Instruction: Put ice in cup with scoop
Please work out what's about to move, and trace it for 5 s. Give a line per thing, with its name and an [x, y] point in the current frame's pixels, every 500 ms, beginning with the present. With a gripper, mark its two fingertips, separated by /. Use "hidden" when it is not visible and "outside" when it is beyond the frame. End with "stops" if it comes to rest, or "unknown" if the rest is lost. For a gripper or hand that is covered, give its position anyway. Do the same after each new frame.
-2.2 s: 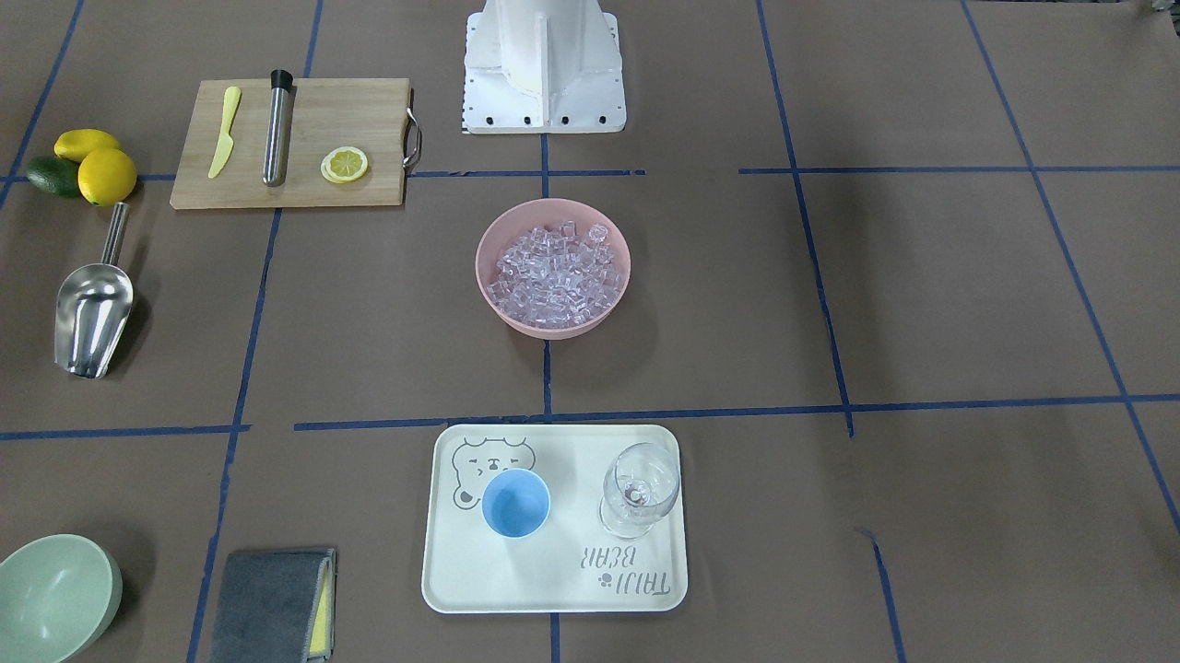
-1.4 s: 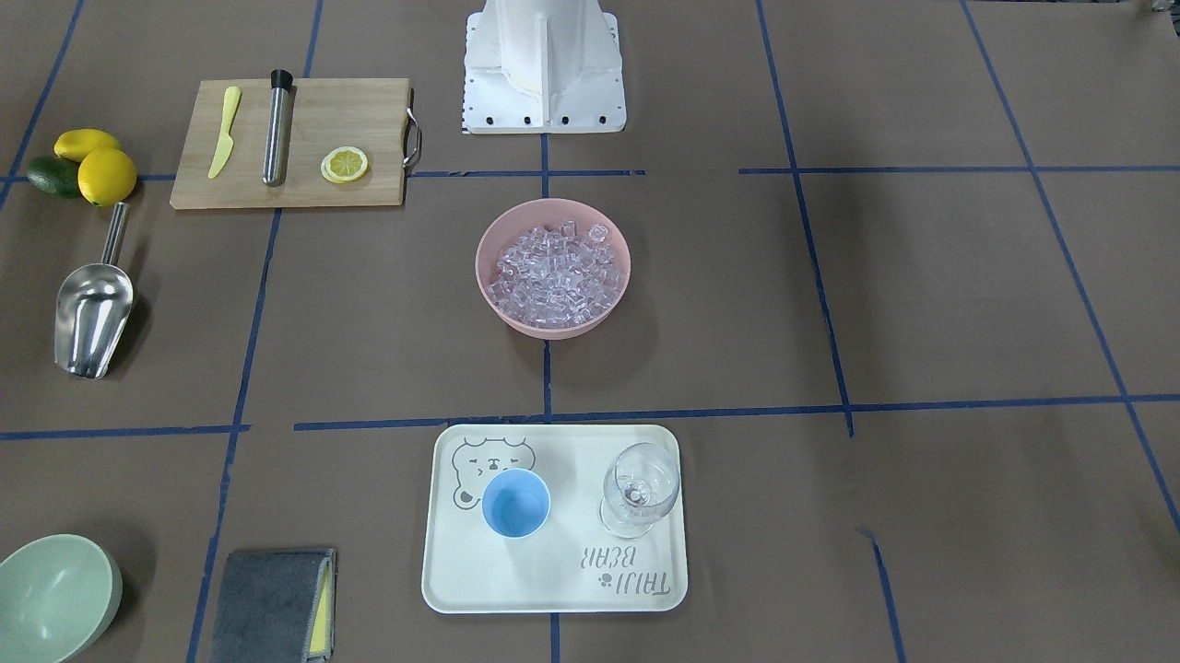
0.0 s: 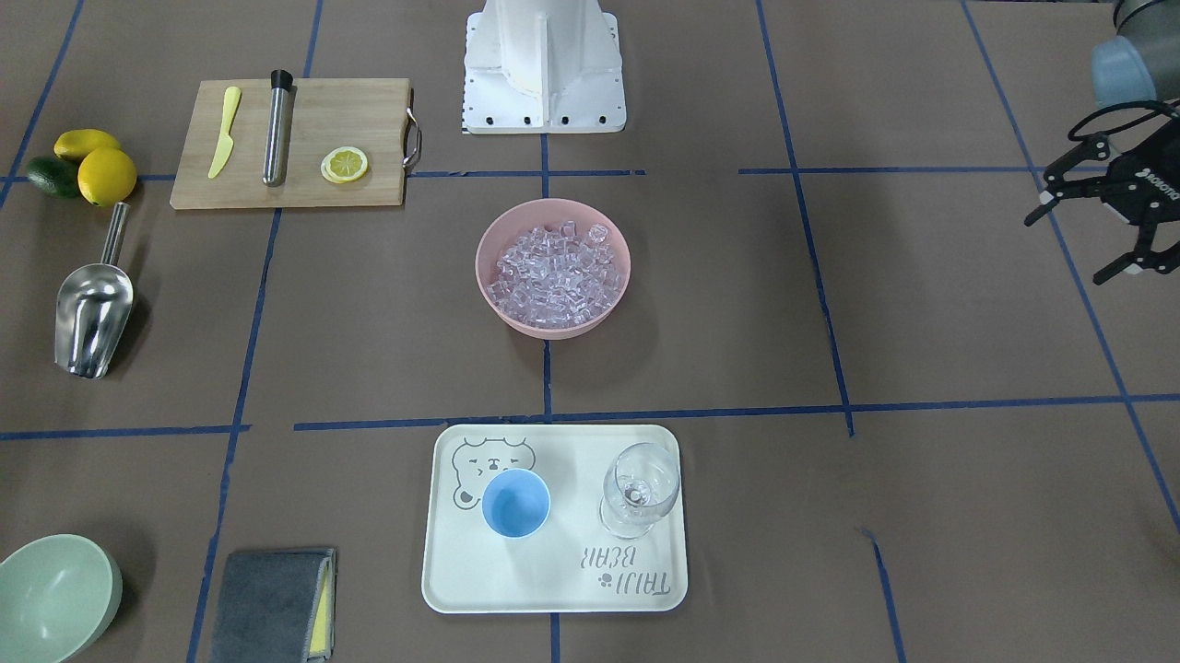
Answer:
metal scoop: [96, 306] [96, 306] [96, 306] [96, 306] [96, 306] [96, 306] [86, 305] [71, 305] [56, 304] [52, 300] [76, 294]
robot's left gripper: [1092, 279]/[1028, 226] [965, 298]/[922, 239] [933, 304]/[894, 242] [921, 305]/[882, 241] [909, 304]/[872, 240] [907, 303]/[871, 239] [906, 301]/[869, 237] [904, 299]/[868, 235] [902, 297]/[866, 232] [897, 293]/[862, 227] [892, 286]/[858, 219]
robot's right gripper: outside [36, 248]/outside [121, 250]/[59, 251] [146, 242]/[85, 239] [162, 243]/[100, 239] [162, 246]/[105, 241] [151, 248]/[126, 246] [139, 247]/[125, 246] [120, 244]/[105, 243] [109, 235]/[92, 238] [81, 244]/[62, 251]

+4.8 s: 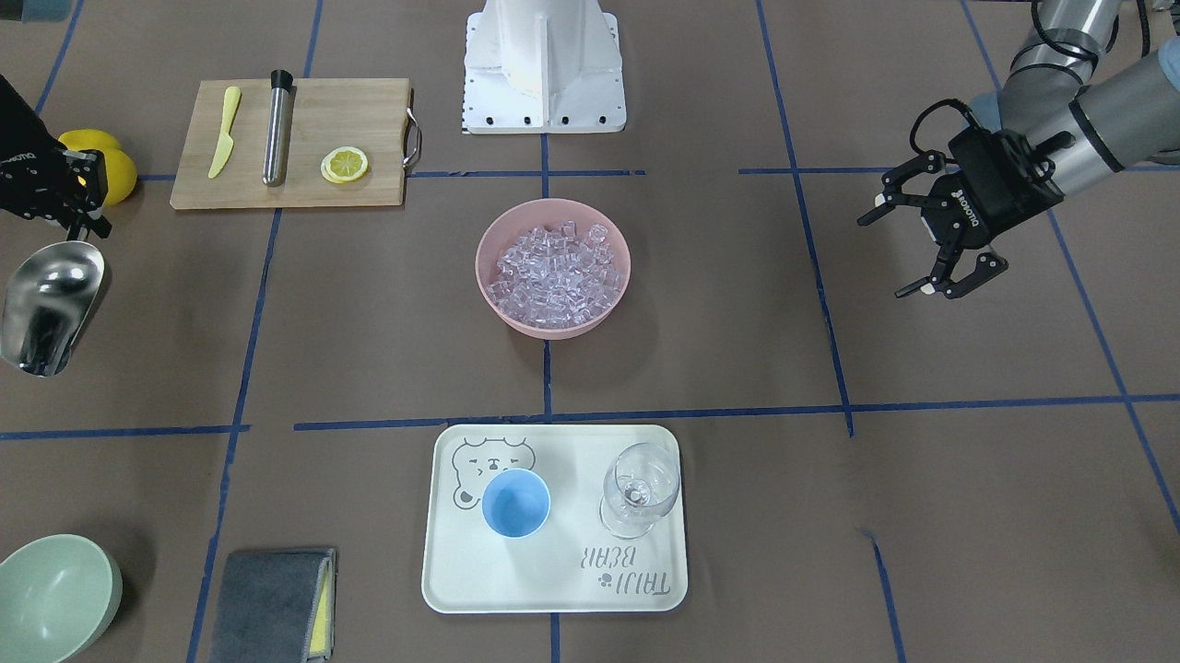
metal scoop: [53, 296] [104, 292] [155, 287] [215, 257] [276, 220] [303, 213] [328, 208] [353, 206] [378, 204] [411, 209] [435, 219]
robot's left gripper: [894, 289]/[860, 224] [890, 282]/[856, 216] [866, 280]/[836, 214] [772, 283]/[751, 220] [685, 285]/[668, 226] [654, 273]/[640, 216] [653, 293]/[641, 238] [639, 303]/[629, 248] stops
robot's right gripper: [93, 236]/[75, 242] [72, 258]/[51, 266] [106, 262]/[85, 272] [160, 205]/[145, 217] [194, 178]/[182, 190] [213, 178]/[203, 191] [231, 173]/[221, 186] [244, 162]/[237, 176] [283, 170]/[278, 185] [326, 185]/[322, 200] [362, 191]/[360, 206]

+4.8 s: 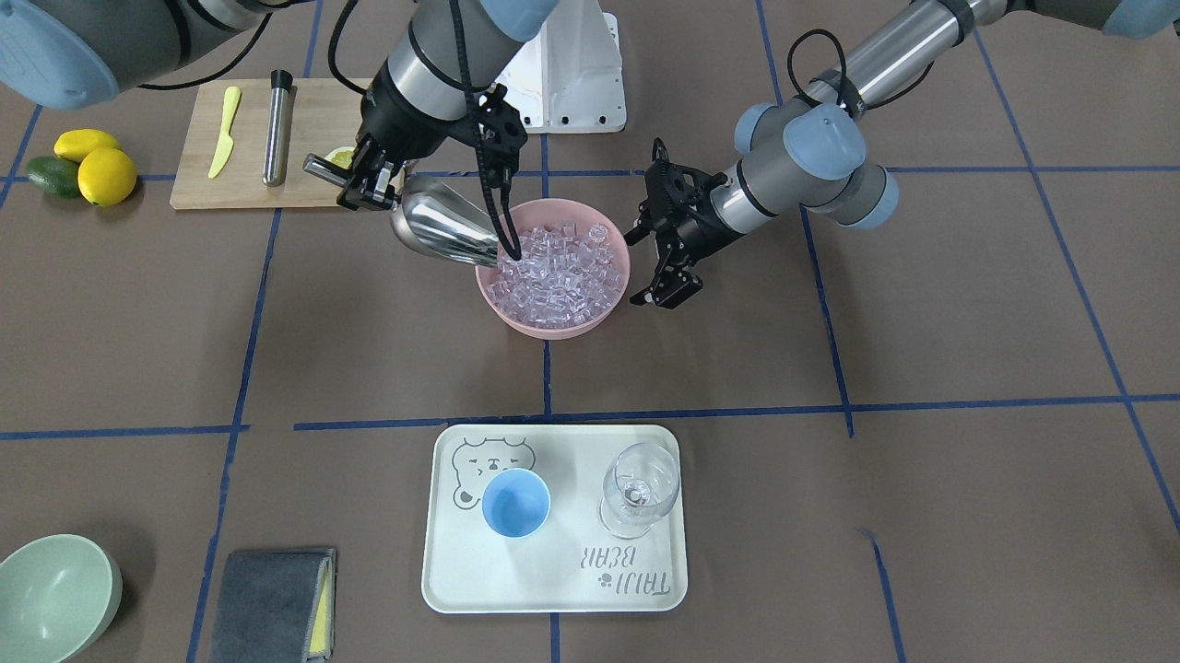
metal scoop: [431, 215] [440, 223] [449, 230] [458, 237] [466, 239] [474, 240] [480, 244] [481, 250] [483, 257] [495, 258] [509, 259]
robot's right gripper: [349, 189]/[346, 205] [365, 195]/[364, 211] [371, 211]/[371, 227] [381, 210]/[381, 226] [393, 209]/[394, 225] [405, 219]/[406, 234] [419, 230]/[421, 244] [421, 250]/[422, 263] [409, 260]/[410, 273] [434, 259]/[433, 272] [453, 262]/[452, 274]

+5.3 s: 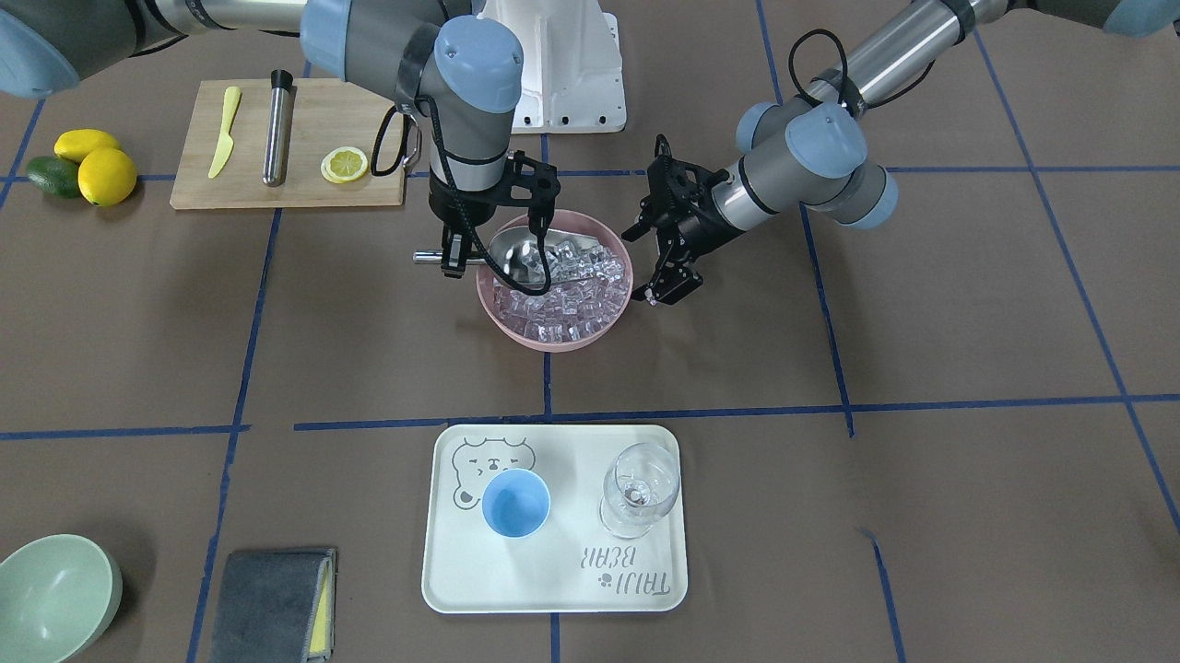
metal scoop: [518, 260] [501, 269] [474, 297] [441, 339] [410, 379] [423, 402] [436, 424] [433, 433] [415, 431] [406, 429] [396, 427]
robot's left gripper: [634, 297]/[627, 243] [634, 297]/[627, 243] [642, 302]/[633, 247] [723, 322]/[702, 266] [893, 360]/[839, 308] [1005, 396]/[923, 355] [1084, 402]/[994, 361] [1094, 399]/[1003, 358] [1095, 398]/[1005, 358] stops
robot's right gripper: [462, 263]/[459, 275] [435, 262]/[431, 276] [366, 279]/[356, 294] [337, 305]/[324, 319] [337, 331]/[323, 345] [366, 351]/[351, 364] [377, 354]/[363, 367] [358, 357]/[344, 371] [335, 360]/[322, 375] [329, 360]/[316, 375] [311, 357]/[298, 372]

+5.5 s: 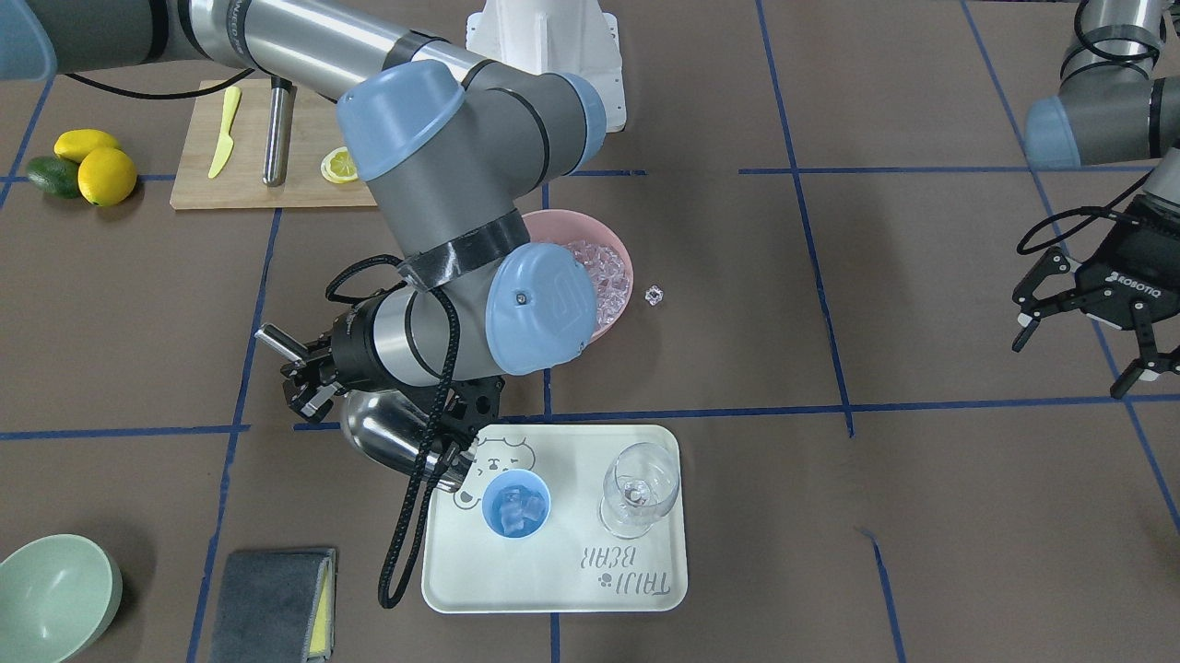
metal scoop: [387, 425] [360, 412] [333, 399] [245, 390] [87, 384] [32, 371] [5, 356] [32, 344] [71, 333] [109, 322] [128, 317]
robot's left gripper: [1116, 393]/[1024, 351] [1125, 393]/[1031, 351] [1158, 392]/[1062, 354] outside/[1099, 346] outside/[1101, 321] outside/[1133, 302] outside/[1161, 287] outside stops
robot's right gripper: [304, 355]/[292, 372] [298, 345]/[285, 361] [261, 332]/[248, 347] [171, 343]/[155, 357] [66, 325]/[45, 336] [9, 290]/outside [29, 288]/[8, 288] [55, 277]/[37, 276] [108, 257]/[91, 256] [158, 246]/[142, 246] [166, 243]/[151, 243]

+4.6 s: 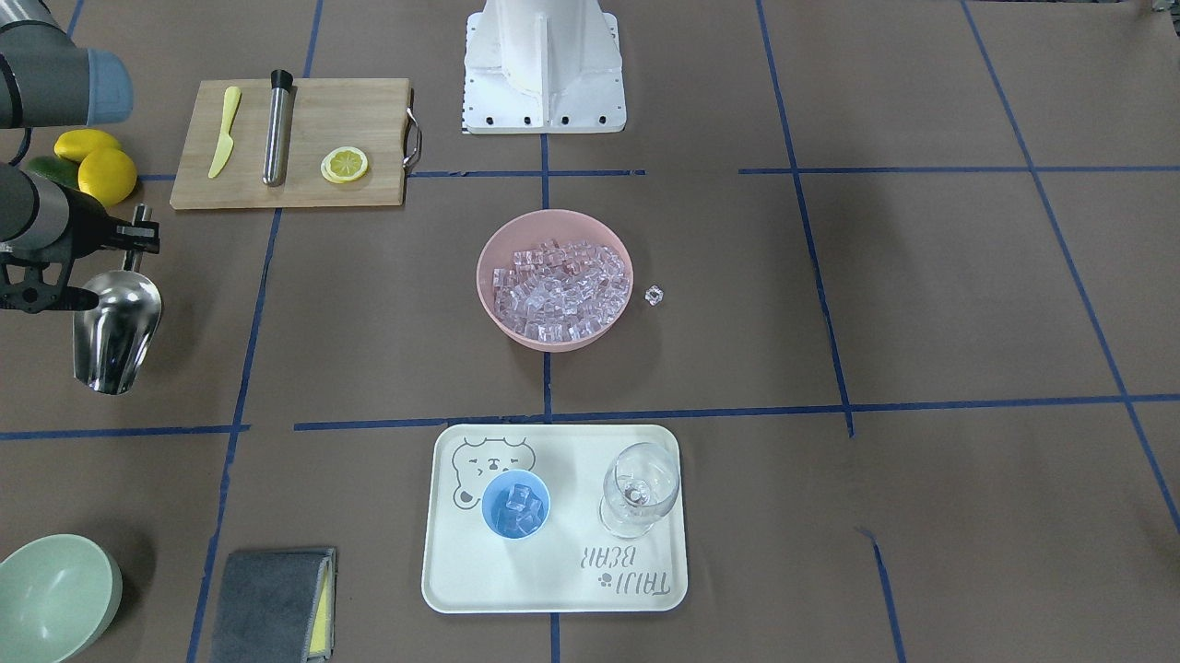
metal scoop: [120, 319] [132, 316] [143, 313] stops
robot's right gripper: [162, 245]/[147, 245] [169, 242]/[153, 242] [179, 241]/[160, 240] [193, 241]/[138, 241] [97, 274]/[24, 275] outside outside outside outside outside outside

